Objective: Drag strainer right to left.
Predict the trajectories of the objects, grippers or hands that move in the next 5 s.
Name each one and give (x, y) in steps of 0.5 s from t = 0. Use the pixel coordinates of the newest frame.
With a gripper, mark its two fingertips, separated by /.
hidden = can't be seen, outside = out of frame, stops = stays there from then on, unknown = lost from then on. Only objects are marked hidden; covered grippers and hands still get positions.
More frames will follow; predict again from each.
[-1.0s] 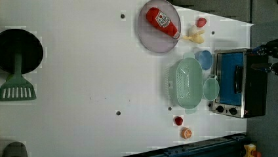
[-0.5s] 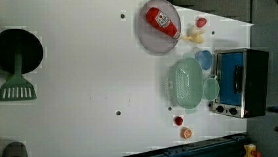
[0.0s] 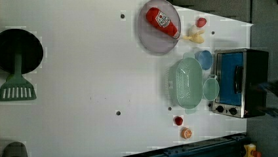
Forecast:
green oval strainer: (186, 83) (186, 83) (186, 83) (185, 86) (177, 84) (166, 85) (155, 86) (141, 86) (127, 86) (115, 86) (107, 85)
black robot gripper: (258, 85)/(256, 108) (201, 87)/(206, 105) (181, 78)/(185, 95) (173, 79)/(174, 98) (166, 78)/(167, 97) (153, 78)/(154, 97) (139, 78)/(140, 98) (126, 77)/(127, 98) (109, 77)/(110, 99) (96, 76)/(97, 99) (99, 73)/(100, 96)

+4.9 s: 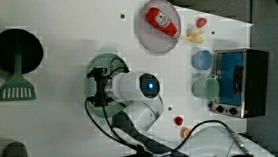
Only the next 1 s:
black robot gripper: (87, 75)/(88, 99) (135, 64)/(139, 88) (184, 52)/(190, 78)

